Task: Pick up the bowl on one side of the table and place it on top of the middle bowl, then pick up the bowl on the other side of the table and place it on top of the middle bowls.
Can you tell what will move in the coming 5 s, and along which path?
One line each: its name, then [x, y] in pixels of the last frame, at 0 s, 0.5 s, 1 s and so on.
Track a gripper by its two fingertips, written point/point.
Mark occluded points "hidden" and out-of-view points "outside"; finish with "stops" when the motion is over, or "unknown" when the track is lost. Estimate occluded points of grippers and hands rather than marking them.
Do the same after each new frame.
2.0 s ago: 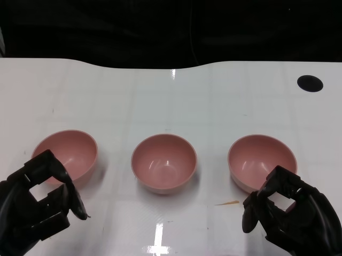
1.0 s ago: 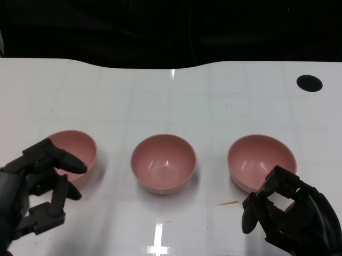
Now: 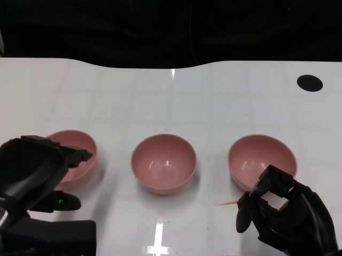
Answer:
pink bowl: [65, 159] [65, 159] [66, 158] [65, 156] [72, 146] [80, 135] [87, 125] [120, 111] [156, 134] [165, 150] [164, 155]
left gripper: [80, 205]/[91, 155] [84, 196]/[92, 155] [77, 186]/[87, 150] [74, 190]/[84, 162] [79, 180]/[85, 153] [83, 170]/[86, 144] [87, 161]/[87, 135] [111, 149]/[117, 125] [134, 167]/[149, 146] [144, 181]/[161, 160] [145, 187]/[162, 168]

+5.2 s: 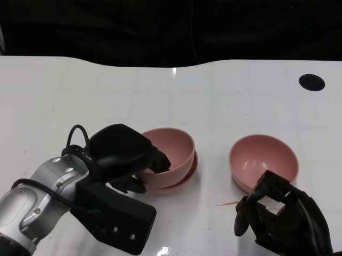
left gripper: [145, 190]/[162, 172] [153, 194]/[178, 159] [150, 203]/[172, 161] [151, 203]/[172, 159] [156, 198]/[177, 151] [155, 183]/[167, 133] [98, 228]/[94, 198] [89, 239]/[87, 205] [91, 236]/[89, 200] [93, 232]/[89, 197] [93, 232]/[91, 197]
right gripper: [238, 235]/[248, 202] [239, 236]/[250, 202] [242, 235]/[252, 202] [242, 235]/[253, 202] [245, 235]/[256, 203] [250, 233]/[259, 207] [269, 191]/[251, 181] [255, 186]/[247, 126] [248, 187]/[239, 139] [243, 189]/[236, 143] [242, 202]/[231, 153]

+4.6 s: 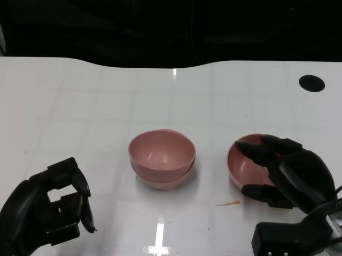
pink bowl: [261, 163] [260, 160] [258, 161] [259, 155] [260, 148] [248, 132] [211, 117] [177, 121] [164, 130] [165, 134] [164, 141]
left gripper: [93, 231]/[89, 196] [93, 233]/[91, 197] [93, 232]/[91, 196] [96, 231]/[93, 196] [98, 231]/[95, 196] [100, 230]/[96, 196] [100, 231]/[97, 197] [102, 231]/[99, 198] [104, 231]/[101, 200] [107, 232]/[103, 201] [108, 232]/[104, 202]
right gripper: [242, 190]/[235, 143] [242, 205]/[230, 155] [247, 209]/[235, 162] [249, 197]/[240, 161] [251, 186]/[245, 160] [245, 168]/[241, 147] [219, 156]/[211, 134] [193, 159]/[181, 138] [181, 163]/[168, 144] [181, 167]/[168, 148] [180, 174]/[167, 156]

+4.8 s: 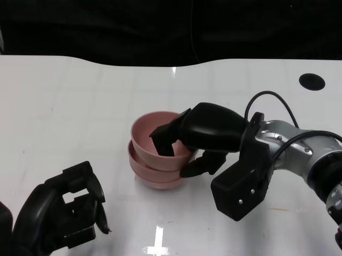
pink bowl: [161, 156] [162, 155] [162, 154] [162, 153] [161, 151] [161, 149] stops
pink bowl: [165, 141] [164, 141] [162, 142] [161, 142] [161, 143] [161, 143] stops
left gripper: [107, 233]/[103, 202] [108, 232]/[104, 201] [109, 232]/[105, 201] [110, 231]/[106, 200] [111, 231]/[107, 200] [112, 231]/[108, 200] [111, 231]/[107, 200] [110, 231]/[106, 199] [100, 227]/[95, 194] [92, 230]/[83, 196] [89, 234]/[81, 200]
right gripper: [181, 173]/[167, 156] [180, 174]/[166, 155] [179, 174]/[164, 155] [178, 175]/[163, 155] [180, 178]/[153, 149] [181, 181]/[142, 143] [191, 170]/[148, 130] [226, 170]/[179, 107] [243, 178]/[232, 139] [252, 227]/[262, 194] [257, 243]/[272, 208]

